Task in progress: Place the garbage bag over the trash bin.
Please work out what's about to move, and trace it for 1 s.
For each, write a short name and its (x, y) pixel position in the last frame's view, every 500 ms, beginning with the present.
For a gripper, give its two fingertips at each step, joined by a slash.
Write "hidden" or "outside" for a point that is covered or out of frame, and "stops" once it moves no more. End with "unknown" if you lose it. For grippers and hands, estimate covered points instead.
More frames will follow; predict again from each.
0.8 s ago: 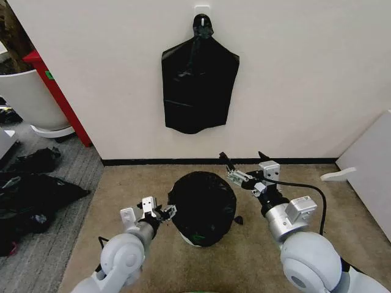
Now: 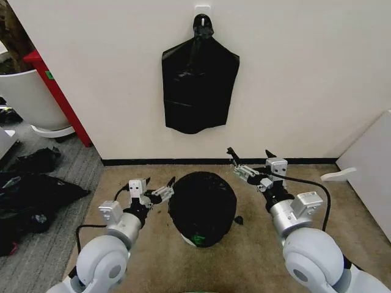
robot's left gripper: (150, 182)/(172, 180) (131, 165)/(158, 170) (100, 178)/(130, 182)
robot's right gripper: (264, 149)/(236, 152) (272, 166)/(244, 167) (282, 180)/(251, 180)

